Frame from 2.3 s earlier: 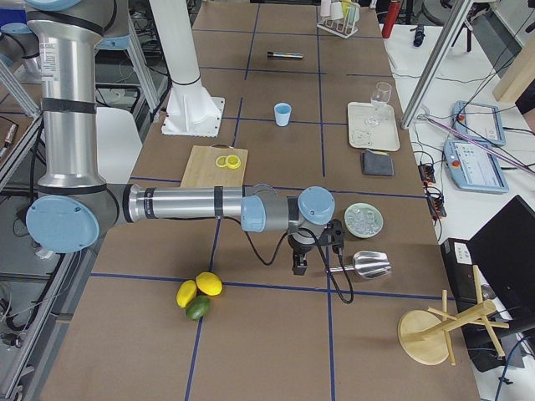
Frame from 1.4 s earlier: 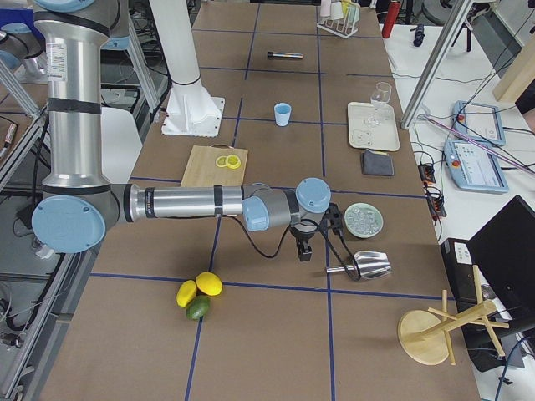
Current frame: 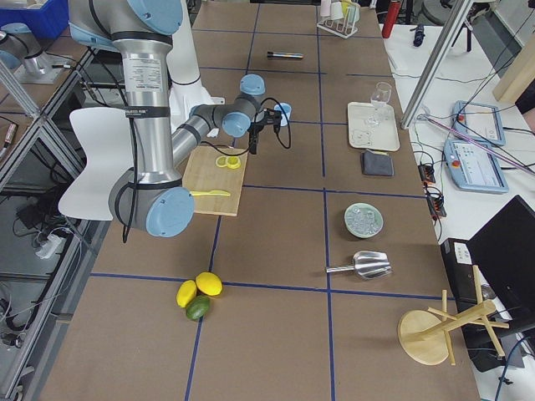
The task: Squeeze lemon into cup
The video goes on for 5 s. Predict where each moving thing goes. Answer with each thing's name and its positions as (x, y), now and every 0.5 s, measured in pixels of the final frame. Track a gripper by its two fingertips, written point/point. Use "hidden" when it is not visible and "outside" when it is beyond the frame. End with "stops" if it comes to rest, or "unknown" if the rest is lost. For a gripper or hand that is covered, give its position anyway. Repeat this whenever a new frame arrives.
robot's right gripper: (256, 136)/(254, 153) (242, 144)/(240, 160) (236, 152)/(232, 167) (234, 154)/(230, 169) (232, 154)/(228, 168) (232, 155)/(227, 169) (232, 156)/(228, 168) (233, 157)/(230, 168) (235, 157)/(232, 166) (236, 156)/(234, 163) (238, 153)/(235, 160)

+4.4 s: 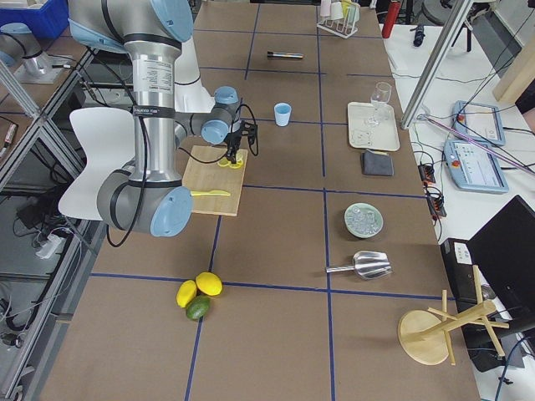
lemon slice: (238, 157) (239, 156) (242, 152) (260, 129) (269, 120) (278, 110) (284, 104) (284, 106) hidden hidden hidden
robot's left gripper: outside outside outside outside outside outside outside outside outside (306, 14)/(301, 20) (297, 36)/(296, 42)
robot's right gripper: (236, 156)/(233, 164) (237, 154)/(235, 161) (242, 147)/(240, 154) (257, 128)/(255, 135) (273, 110)/(270, 117) (281, 101)/(278, 109) (283, 101)/(280, 108) (283, 101)/(279, 111) (283, 99)/(278, 112) (283, 119)/(278, 134) (285, 149)/(283, 166)

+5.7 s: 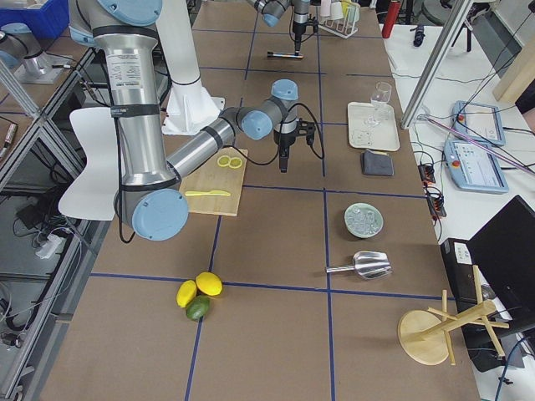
metal muddler with black tip: (285, 55) (285, 55) (285, 55) (285, 54) (285, 52) (290, 60) (296, 69) (296, 75) (294, 81) (291, 88) (289, 95)
robot's left gripper: (296, 47)/(296, 55) (297, 50)/(296, 58) (296, 52)/(295, 59) (296, 55)/(296, 58) (298, 52)/(297, 54) (298, 56)/(296, 57) (307, 65)/(304, 66) (309, 65)/(306, 66) (305, 68)/(302, 69) (303, 73)/(300, 74) (301, 85)/(298, 87)
robot's right gripper: (285, 154)/(283, 171) (285, 155)/(284, 172) (285, 155)/(283, 171) (284, 154)/(282, 171) (282, 150)/(281, 167) (281, 147)/(279, 164) (280, 147)/(279, 164) (279, 149)/(277, 167) (287, 163)/(286, 183) (291, 176)/(291, 198) (289, 181)/(289, 203)

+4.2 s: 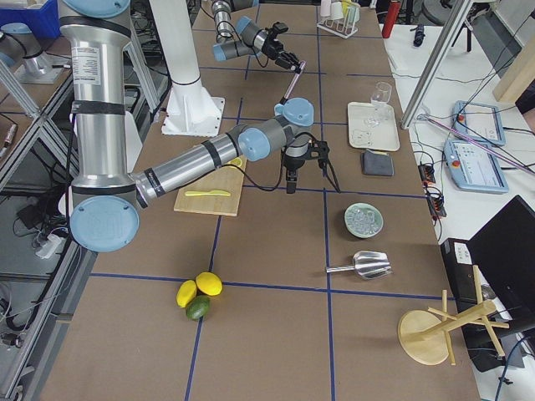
metal muddler with black tip: (293, 84) (291, 91) (289, 97) (289, 100) (293, 92) (297, 74) (292, 60) (288, 46) (284, 39) (283, 45) (281, 50)
robot's left gripper: (305, 70)/(302, 71) (302, 78)/(299, 80) (301, 88)/(298, 90) (300, 90)/(298, 93) (300, 84)/(297, 86) (315, 55)/(312, 57) (324, 48)/(321, 50) (312, 40)/(309, 42) (291, 31)/(291, 32) (296, 37)/(296, 39) (293, 49)/(292, 51)
robot's right gripper: (290, 172)/(290, 193) (290, 178)/(291, 200) (288, 182)/(289, 204) (288, 183)/(288, 205) (288, 182)/(289, 204) (289, 183)/(289, 205) (288, 193)/(289, 217) (288, 194)/(288, 218) (284, 200)/(284, 225) (284, 205)/(284, 231) (283, 206)/(283, 232)

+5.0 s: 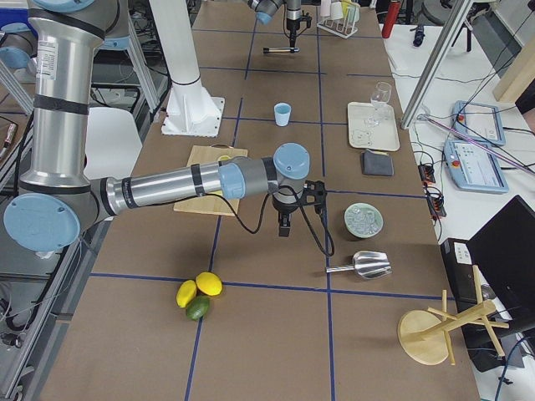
robot's left gripper: (292, 50)/(292, 52) (293, 52)/(292, 54) (293, 52)/(292, 54) (295, 47)/(295, 52) (305, 28)/(302, 35) (308, 1)/(303, 9) outside stops
robot's right gripper: (283, 206)/(283, 232) (283, 205)/(282, 231) (283, 205)/(282, 231) (283, 204)/(283, 230) (289, 211)/(289, 238) (286, 237)/(287, 265) (286, 238)/(289, 266) (290, 232)/(293, 260) (291, 232)/(295, 260) (291, 232)/(295, 259) (289, 236)/(291, 264)

